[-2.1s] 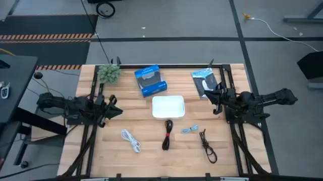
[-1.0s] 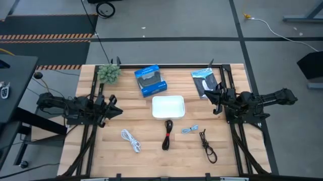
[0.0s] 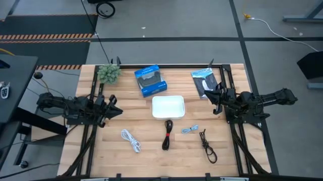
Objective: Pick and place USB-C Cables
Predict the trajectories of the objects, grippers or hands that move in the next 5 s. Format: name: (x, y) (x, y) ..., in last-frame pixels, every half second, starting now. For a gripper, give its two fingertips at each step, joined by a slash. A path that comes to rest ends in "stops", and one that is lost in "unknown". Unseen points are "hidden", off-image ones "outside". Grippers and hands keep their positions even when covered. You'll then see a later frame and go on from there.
white coiled cable: (131, 141) (131, 141) (131, 141) (131, 141) (131, 141) (131, 141) (132, 141) (135, 139) (146, 133) (167, 107) (170, 105)
robot's left gripper: (123, 111)/(122, 112) (123, 111)/(122, 112) (124, 116)/(123, 117) (125, 129)/(124, 130) (129, 132)/(127, 137) (135, 134)/(132, 140) (135, 134)/(130, 142) (136, 137)/(134, 141) (146, 133)/(146, 134) (168, 106)/(168, 107) (170, 105)/(170, 107)

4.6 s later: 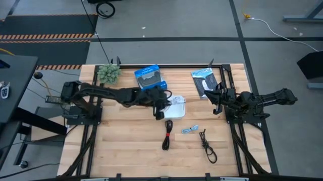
white coiled cable: (171, 102) (170, 106) (168, 109) (167, 112) stops
black cable with red tie: (168, 135) (168, 135) (168, 135) (168, 135) (168, 135) (168, 135) (168, 135) (168, 135) (168, 134) (170, 130) (171, 128)
robot's left gripper: (171, 103)/(171, 105) (169, 106)/(169, 107) (169, 103)/(169, 109) (171, 124)/(170, 129) (169, 130)/(170, 136) (171, 131)/(175, 136) (168, 130)/(174, 135) (166, 132)/(172, 138) (164, 135)/(167, 139) (164, 136)/(165, 138) (168, 115)/(169, 117)

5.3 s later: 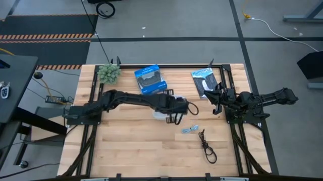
small light blue cable: (190, 129) (190, 129) (190, 129) (190, 129) (190, 129) (190, 129) (189, 129) (188, 126) (186, 123) (184, 121) hidden
robot's left gripper: (173, 105)/(173, 107) (167, 105)/(167, 107) (168, 102)/(168, 104) (166, 101)/(166, 107) (178, 106)/(179, 113) (193, 120)/(195, 127) (194, 125)/(196, 133) (189, 127)/(190, 134) (189, 129)/(189, 130) (179, 117)/(179, 119) (170, 103)/(170, 105)

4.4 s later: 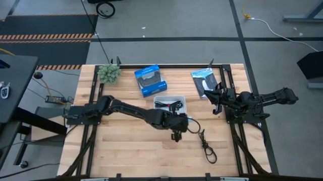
small light blue cable: (184, 121) hidden hidden hidden (169, 100) stops
robot's left gripper: (182, 120)/(183, 122) (172, 106)/(172, 107) (168, 100)/(168, 104) (180, 106)/(180, 113) (194, 127)/(195, 133) (186, 128)/(184, 134) (167, 111)/(164, 116) (147, 108)/(146, 112) (141, 101)/(141, 105) (135, 96)/(135, 100) (131, 104)/(131, 108)
robot's right gripper: (205, 92)/(205, 91) (205, 92)/(205, 91) (205, 92)/(205, 91) (205, 92)/(205, 91) (205, 92)/(205, 91) (205, 92)/(205, 91) (205, 92)/(205, 91) (209, 88)/(209, 87) (206, 91)/(206, 90) (193, 95)/(193, 94) (182, 104)/(183, 103)

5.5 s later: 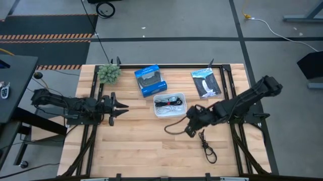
loosely knotted black cable: (208, 147) (208, 147) (208, 147) (208, 147) (208, 147) (208, 147) (208, 147) (209, 147) (201, 144) (191, 136) (182, 125)
robot's right gripper: (188, 126)/(188, 126) (203, 139)/(203, 139) (210, 147)/(212, 146) (213, 145)/(218, 141) (210, 149)/(216, 144) (207, 147)/(213, 142) (203, 151)/(210, 143) (205, 150)/(208, 145) (201, 149)/(203, 146) (182, 142)/(184, 138) (168, 138)/(168, 133)

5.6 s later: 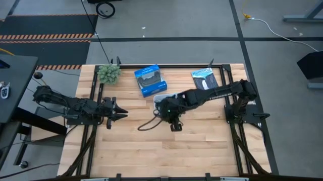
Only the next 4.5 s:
loosely knotted black cable: (172, 112) (173, 104) (174, 101) (175, 103) stops
robot's right gripper: (167, 123)/(166, 119) (166, 106)/(165, 101) (171, 106)/(170, 102) (171, 108)/(170, 104) (173, 110)/(172, 106) (172, 110)/(172, 104) (166, 110)/(166, 103) (158, 107)/(158, 106) (161, 104)/(161, 104) (163, 104)/(163, 104)

